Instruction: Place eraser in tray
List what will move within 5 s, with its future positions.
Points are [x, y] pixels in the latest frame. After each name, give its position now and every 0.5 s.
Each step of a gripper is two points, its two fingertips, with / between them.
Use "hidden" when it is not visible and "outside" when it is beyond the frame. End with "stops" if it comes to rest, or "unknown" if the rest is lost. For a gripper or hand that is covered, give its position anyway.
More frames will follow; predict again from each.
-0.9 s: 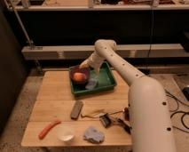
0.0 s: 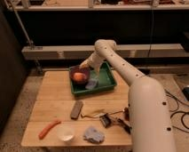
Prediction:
robot's right gripper: [94, 74]/[80, 67] [94, 74]/[80, 67] [94, 74]/[80, 67] [94, 74]/[80, 67] [95, 79]/[79, 74] [94, 91]/[76, 87] [87, 94]/[69, 93] [90, 98]/[72, 97] [88, 102]/[70, 100] [86, 105]/[68, 104] [82, 106]/[66, 106]

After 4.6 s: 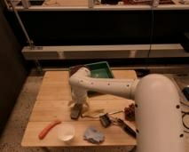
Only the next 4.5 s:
gray rectangular eraser: [77, 110] [76, 110] [76, 111] [81, 95] [86, 79] [92, 64] [98, 64] [100, 70] [99, 73] [98, 73]
robot's right gripper: [86, 106]/[68, 104] [81, 107]/[67, 106] [76, 106]/[73, 106] [77, 94]/[75, 94] [86, 73]/[84, 72] [92, 59]/[91, 58] [100, 61]/[98, 60] [100, 67]/[99, 66] [102, 71]/[95, 68] [105, 73]/[92, 66]

